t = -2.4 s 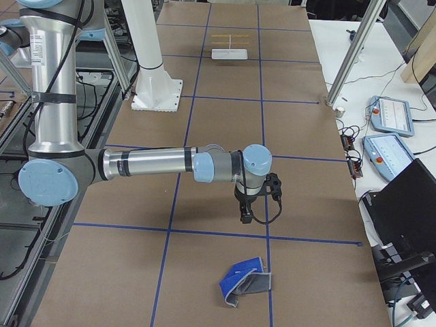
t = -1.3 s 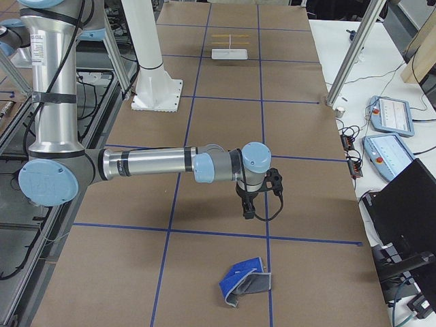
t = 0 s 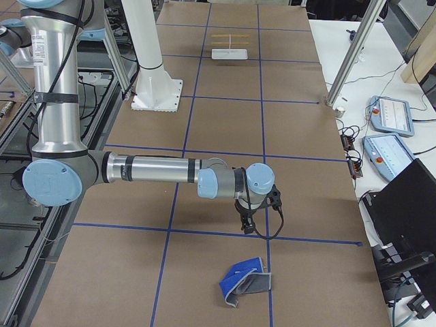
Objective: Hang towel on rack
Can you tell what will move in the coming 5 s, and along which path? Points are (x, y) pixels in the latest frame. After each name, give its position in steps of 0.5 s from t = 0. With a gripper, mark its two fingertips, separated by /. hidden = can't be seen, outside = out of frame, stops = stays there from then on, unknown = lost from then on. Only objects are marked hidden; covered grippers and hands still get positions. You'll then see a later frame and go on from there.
blue and grey towel: (245, 281) (245, 281) (245, 281) (245, 281) (245, 281) (245, 281) (247, 271) (255, 225) (264, 180) (261, 134) (253, 89)
robot's left gripper: outside/(238, 1) outside/(238, 1) outside/(238, 1) outside/(238, 1) outside/(238, 1) outside/(238, 1) outside/(239, 1) outside/(239, 1) outside/(243, 3) (252, 6)/(254, 8) (257, 17)/(262, 17)
robot's right gripper: (238, 207)/(244, 229) (245, 230)/(254, 253) (248, 250)/(257, 274) (248, 257)/(255, 277) (246, 259)/(252, 277) (245, 263)/(249, 275) (252, 266)/(252, 266) (282, 235)/(282, 236) (281, 165)/(281, 166) (265, 105)/(265, 105) (257, 67)/(257, 67)

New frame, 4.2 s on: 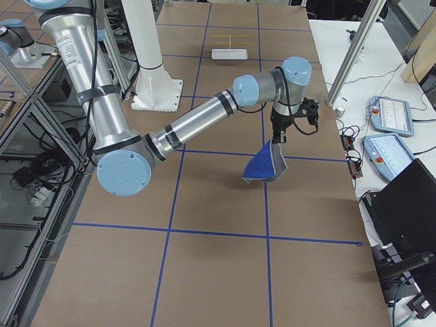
blue and grey towel: (266, 164) (258, 119) (252, 84) (251, 76) (250, 68) (252, 63) (254, 59) (256, 55) (257, 53) stops
robot's left gripper: (246, 0)/(247, 4) (255, 9)/(257, 11) (257, 20)/(262, 20) (257, 33)/(259, 31) (251, 45)/(253, 40) (244, 51)/(253, 46) (242, 54)/(256, 48) (242, 54)/(257, 48) (241, 56)/(257, 50) (241, 59)/(256, 52) (240, 60)/(255, 54)
robot's right gripper: (275, 143)/(275, 144) (261, 89)/(261, 89) (256, 60)/(256, 61) (254, 50)/(254, 51) (255, 45)/(254, 46) (260, 39)/(260, 39) (263, 33)/(263, 34) (263, 32)/(263, 32) (263, 30)/(263, 30) (262, 26)/(262, 27) (261, 24)/(261, 24)

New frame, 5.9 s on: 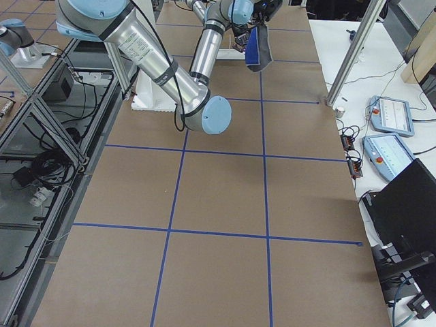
blue and grey towel: (258, 49) (251, 54) (244, 58) (236, 60) hidden hidden hidden (232, 40) stops
robot's left gripper: (249, 59)/(249, 59) (249, 58)/(249, 58) (248, 52)/(248, 52) (240, 46)/(240, 46) (233, 33)/(233, 33) (235, 25)/(235, 24) (237, 24)/(237, 24) (238, 25)/(238, 24) (238, 25)/(239, 20) (244, 17)/(246, 13) outside
robot's right gripper: (262, 25)/(261, 25) (264, 24)/(257, 31) (266, 25)/(253, 41) (264, 35)/(252, 52) (264, 42)/(253, 59) (265, 44)/(254, 61) (265, 44)/(254, 61) (265, 45)/(254, 62) (266, 47)/(255, 64) (268, 58)/(257, 75) (265, 84)/(256, 102)

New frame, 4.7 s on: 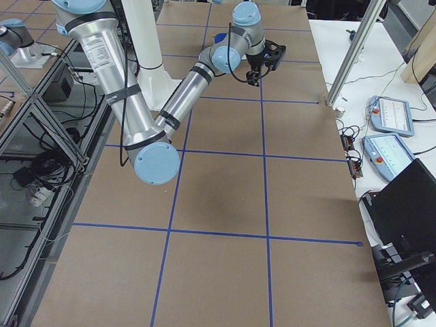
robot's left gripper: (250, 9)/(252, 7) outside outside outside outside outside stops
robot's right gripper: (267, 69)/(257, 86) (262, 101)/(254, 120) (247, 139)/(243, 160) (238, 175)/(239, 197) (232, 193)/(235, 216) (231, 192)/(235, 214) (237, 184)/(241, 206) (240, 178)/(245, 200) (245, 172)/(250, 193) (248, 162)/(253, 184) (244, 154)/(249, 176)

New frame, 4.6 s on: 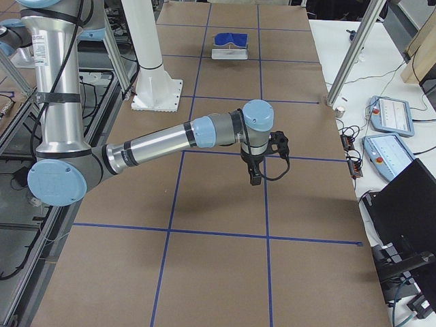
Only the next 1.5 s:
robot's right gripper: (248, 161)/(253, 182) (244, 153)/(250, 174) (247, 149)/(253, 170) (255, 148)/(261, 169)

